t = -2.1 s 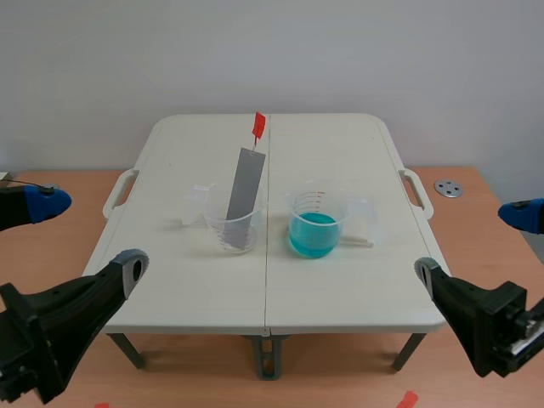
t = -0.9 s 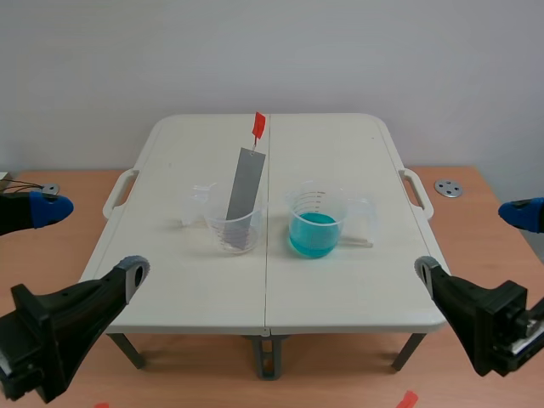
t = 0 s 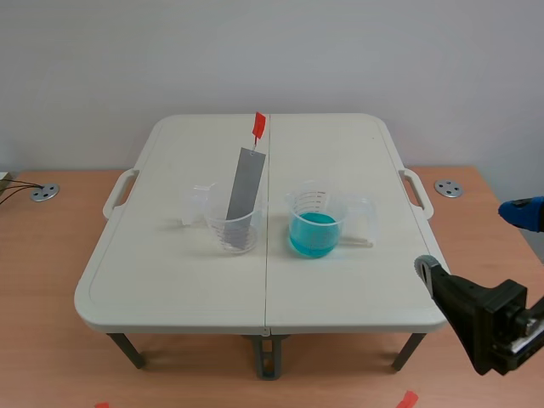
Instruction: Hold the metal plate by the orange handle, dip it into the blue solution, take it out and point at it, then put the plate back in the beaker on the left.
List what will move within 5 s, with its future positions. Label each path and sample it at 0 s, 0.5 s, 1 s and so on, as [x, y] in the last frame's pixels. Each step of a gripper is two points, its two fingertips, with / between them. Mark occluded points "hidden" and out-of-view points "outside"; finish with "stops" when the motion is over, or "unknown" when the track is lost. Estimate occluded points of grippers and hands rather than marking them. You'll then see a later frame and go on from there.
robot's right gripper: [435, 260]/[512, 214] [428, 218]/[506, 172] [383, 184]/[457, 148] [348, 161]/[415, 135] [303, 160]/[363, 141] [265, 145]/[322, 129] [232, 130]/[287, 115] [218, 134]/[272, 123] [213, 130]/[261, 119] [223, 132]/[254, 124] [235, 129]/[243, 127]

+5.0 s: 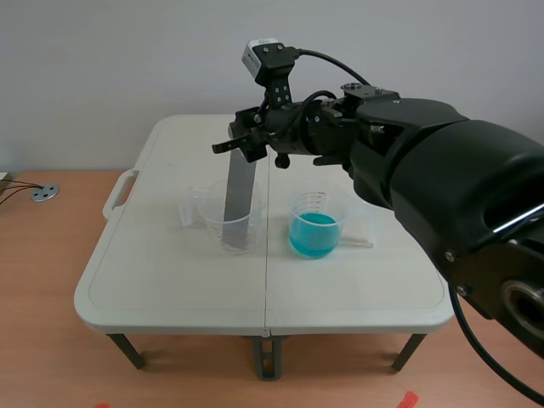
grey metal plate with orange handle: [240, 190] [231, 179] [228, 173] [231, 154] [248, 131] [286, 104] [318, 95] [330, 107] [331, 114] stops
robot's left gripper: outside outside outside outside outside outside outside [27, 242]/[27, 242] [172, 234]/[172, 234] [255, 198]/[255, 198] [277, 195]/[277, 195]
robot's right gripper: [235, 129]/[243, 127] [220, 121]/[220, 121] [206, 128]/[206, 127] [213, 90]/[214, 89] [229, 49]/[230, 49] outside outside [341, 25]/[341, 25] [339, 26]/[339, 25] [338, 40]/[338, 40] [338, 41]/[338, 40]

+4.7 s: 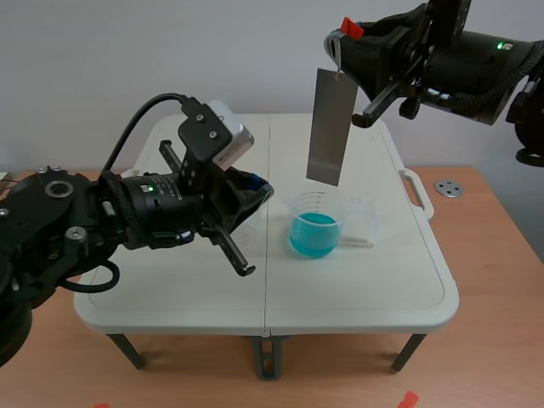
grey metal plate with orange handle: [332, 118] [332, 118] [331, 118] [331, 119] [331, 120] [330, 130] [330, 151] [326, 168] [321, 185] [319, 197] [320, 200]
robot's left gripper: [268, 195]/[268, 195] [275, 187]/[275, 187] [272, 185]/[272, 185] [271, 187]/[271, 187] [143, 191]/[143, 191] [22, 334]/[22, 334] outside outside outside stops
robot's right gripper: [338, 41]/[338, 40] [337, 40]/[338, 40] [337, 41]/[338, 40] [337, 41]/[338, 40] [337, 43]/[338, 43] [328, 47]/[328, 47] [327, 82]/[328, 82] [323, 104]/[323, 104] [316, 125]/[316, 125] [322, 140]/[322, 139] [325, 147]/[325, 146]

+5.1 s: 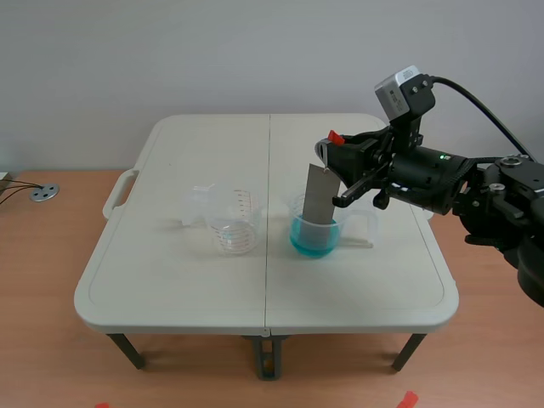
grey metal plate with orange handle: [320, 201] [320, 201] [320, 201] [320, 200] [320, 198] [319, 191] [319, 173] [322, 143] [339, 121] [345, 107] [343, 108]
robot's left gripper: outside outside outside outside outside outside outside outside outside outside [79, 197]/[79, 197]
robot's right gripper: [325, 147]/[325, 146] [325, 146]/[325, 146] [325, 146]/[325, 146] [325, 146]/[325, 146] [325, 143]/[325, 142] [325, 132]/[325, 132] [328, 110]/[329, 109] [335, 75]/[335, 74] [349, 36]/[349, 36] [357, 25]/[358, 25] [357, 25]/[358, 25]

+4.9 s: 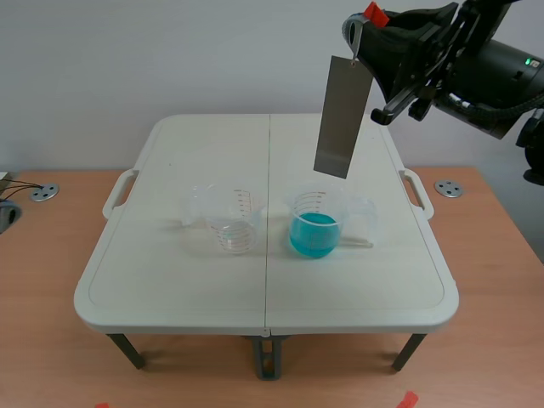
grey metal plate with orange handle: [343, 108] [343, 110] [343, 111] [343, 111] [343, 112] [333, 110] [317, 107] [301, 104] [236, 105] [221, 96] [212, 93]
robot's left gripper: [25, 212]/[25, 212] [203, 167]/[203, 167] [277, 182]/[277, 182] [283, 181]/[283, 181] [271, 180]/[271, 180] [119, 164]/[119, 164] outside outside outside outside outside
robot's right gripper: [357, 25]/[358, 25] [357, 28]/[357, 27] [356, 29]/[357, 29] [356, 29]/[357, 29] [356, 30]/[356, 30] [356, 31]/[356, 31] [356, 31]/[356, 30] [316, 18]/[316, 17] [239, 16]/[239, 16] [196, 8]/[196, 8] [194, 2]/[194, 2]

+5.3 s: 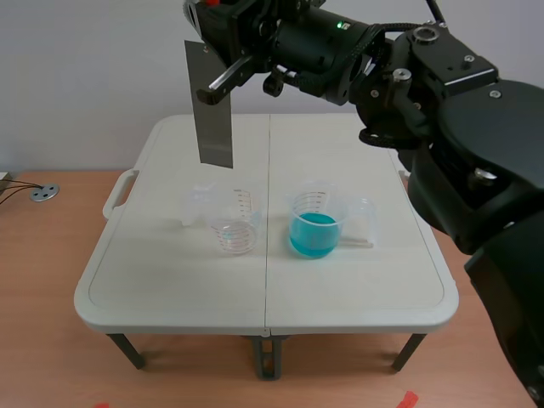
grey metal plate with orange handle: [212, 95] [217, 121] [217, 147] [219, 173] [227, 192] [231, 198] [230, 196] stops
robot's left gripper: outside outside outside outside outside outside outside outside outside [53, 387]/outside [78, 180]/[159, 240]
robot's right gripper: [198, 7]/[199, 6] [205, 41]/[206, 40] [207, 75]/[207, 74] [214, 107]/[214, 107] [225, 138]/[225, 138] [226, 139]/[226, 139] [231, 142]/[234, 141] [239, 139]/[274, 122] [283, 129]/[333, 109] [355, 143]/[402, 120] [396, 160]/[455, 131]

